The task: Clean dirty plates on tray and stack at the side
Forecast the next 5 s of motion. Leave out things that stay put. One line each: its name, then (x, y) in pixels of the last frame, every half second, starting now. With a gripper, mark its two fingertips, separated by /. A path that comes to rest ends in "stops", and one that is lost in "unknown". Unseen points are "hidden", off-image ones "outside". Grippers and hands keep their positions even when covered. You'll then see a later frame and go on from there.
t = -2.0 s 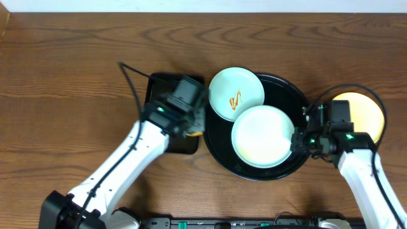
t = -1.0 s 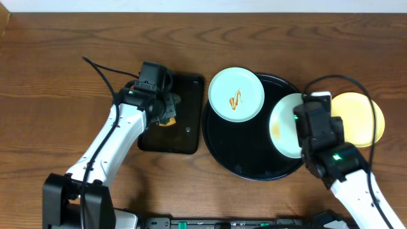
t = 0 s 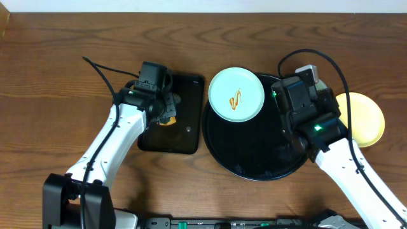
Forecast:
pale green plate: (300, 104) (312, 109) (342, 107) (353, 118) (356, 119) stops
pale green plate: (236, 94) (236, 94) (236, 94) (236, 94) (236, 94) (236, 94) (236, 94) (235, 95) (242, 113) (245, 124) (245, 128)
green and orange sponge: (167, 113) (167, 113) (167, 113) (167, 113) (167, 113) (167, 113) (167, 113) (167, 113) (171, 110) (200, 110) (240, 127)
robot's left gripper: (171, 101)/(172, 101) (171, 101)/(172, 101) (172, 101)/(173, 101) (172, 102)/(173, 101) (172, 102)/(173, 101) (171, 102)/(173, 102) (171, 102)/(173, 102) (171, 102)/(173, 102) (172, 103)/(173, 103) (207, 98)/(208, 98) (250, 122)/(252, 123)
robot's right gripper: (326, 94)/(326, 94) (338, 100)/(338, 100) (372, 115)/(372, 115) (379, 121)/(388, 129) (314, 95)/(325, 100) (273, 88)/(289, 88) (262, 91)/(271, 91) (257, 95)/(260, 95) (263, 110)/(263, 110) (273, 124)/(273, 124) (272, 129)/(272, 129)

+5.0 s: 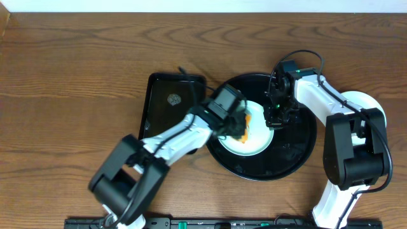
pale green plate: (245, 128) (245, 128) (245, 128) (245, 128) (244, 128) (248, 121) (267, 105) (273, 95) (275, 91) (299, 93) (348, 101)
green and orange sponge: (240, 127) (247, 135) (231, 120) (248, 120) (228, 120) (199, 116) (177, 111) (173, 110) (173, 110) (173, 106) (174, 111)
robot's left gripper: (250, 122)/(252, 123) (254, 131)/(255, 131) (241, 116)/(242, 116) (259, 115)/(260, 115) (240, 119)/(241, 119) (211, 109)/(212, 109) (179, 99)/(180, 99) (177, 99)/(178, 99) (177, 99)/(178, 98) (178, 95)/(179, 95) (180, 101)/(182, 101)
robot's right gripper: (272, 129)/(272, 129) (272, 129)/(272, 129) (272, 129)/(272, 129) (272, 129)/(272, 129) (271, 130)/(271, 130) (273, 123)/(273, 123) (298, 97)/(298, 97) (297, 86)/(297, 86) (299, 82)/(299, 82) (326, 91)/(326, 91) (380, 113)/(380, 113)

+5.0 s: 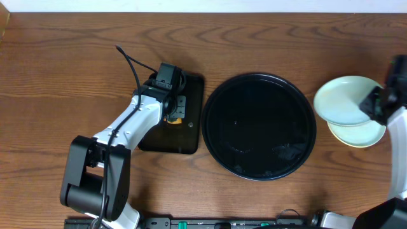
pale green plate: (348, 101) (357, 118) stops
robot's left gripper: (180, 101)/(182, 101) (168, 101)/(189, 103) (146, 106)/(171, 105) (137, 136)/(163, 132) (123, 145)/(151, 143) stops
robot's right gripper: (380, 113)/(380, 113) (386, 110)/(395, 119) (323, 98)/(344, 106) (304, 122)/(336, 127) (311, 137)/(350, 136) (307, 158)/(344, 158) (305, 144)/(344, 139) (298, 131)/(337, 123) (294, 132)/(329, 128) stops

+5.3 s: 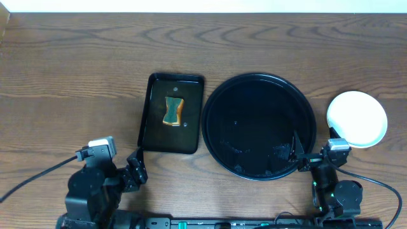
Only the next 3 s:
robot's left gripper: (117, 144)/(146, 143) (116, 131)/(143, 130) (119, 125)/(146, 126) stops

